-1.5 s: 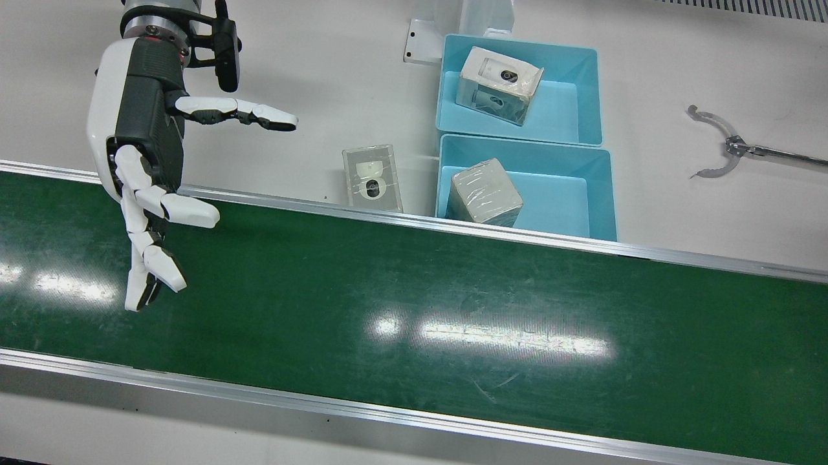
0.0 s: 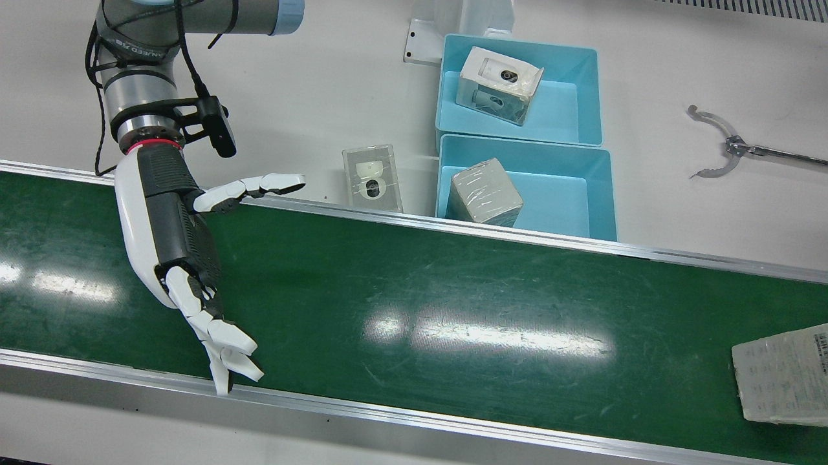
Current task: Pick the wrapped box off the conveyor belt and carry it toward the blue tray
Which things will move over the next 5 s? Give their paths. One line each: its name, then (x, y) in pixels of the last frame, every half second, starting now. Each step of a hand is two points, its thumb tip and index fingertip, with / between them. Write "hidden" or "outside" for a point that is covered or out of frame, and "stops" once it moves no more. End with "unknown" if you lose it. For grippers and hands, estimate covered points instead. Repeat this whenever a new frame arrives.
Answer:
large plastic-wrapped white box: (820, 373) (799, 369) (774, 364) (738, 358) (712, 354) (679, 349) (646, 345) (606, 339) (566, 333) (528, 328) (493, 323)
white five-fingered robot hand: (305, 182)/(255, 346) (280, 199)/(230, 367) (251, 203)/(201, 381) (221, 171)/(160, 369) (227, 175)/(150, 349) (229, 166)/(157, 332) (231, 158)/(164, 317) (238, 162)/(178, 317) (245, 166)/(191, 318) (252, 172)/(205, 322) (263, 183)/(217, 333)

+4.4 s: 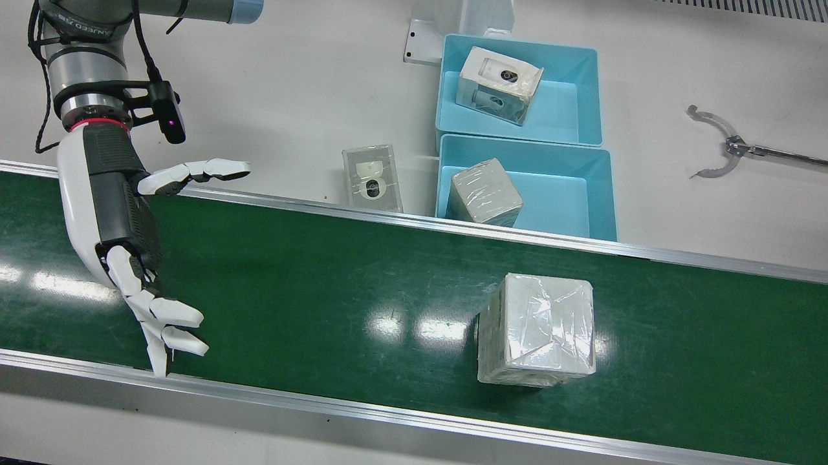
large plastic-wrapped white box: (537, 329) (502, 325) (467, 320) (433, 315) (393, 310) (355, 305) (327, 296) (300, 288) (319, 247) (396, 167) (473, 88)
white five-fingered robot hand: (250, 169)/(202, 319) (260, 180)/(214, 330) (271, 191)/(225, 341) (280, 201)/(237, 352) (261, 195)/(246, 364) (243, 189)/(255, 375) (269, 205)/(270, 355) (296, 220)/(284, 334) (336, 191)/(328, 278) (392, 107)/(407, 179) (448, 23)/(486, 81)

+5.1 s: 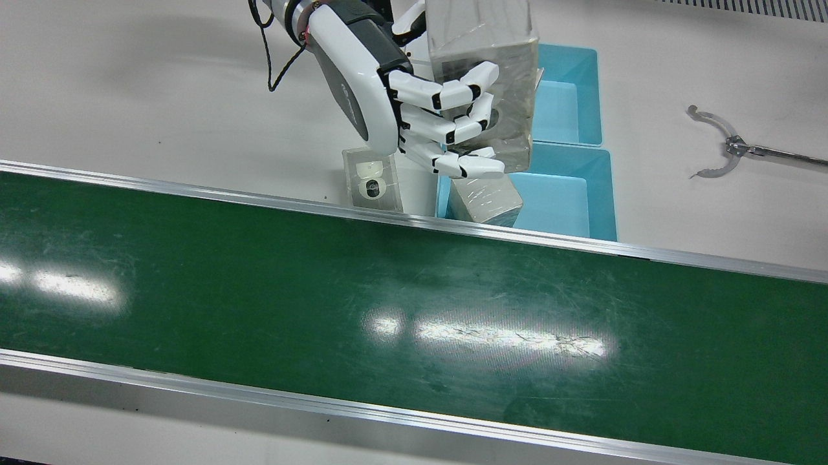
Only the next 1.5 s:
large plastic-wrapped white box: (483, 78) (502, 79) (521, 80) (536, 81)
white five-fingered robot hand: (455, 13)/(495, 68) (477, 17)/(521, 59) (498, 21)/(546, 50) (515, 25)/(565, 43)

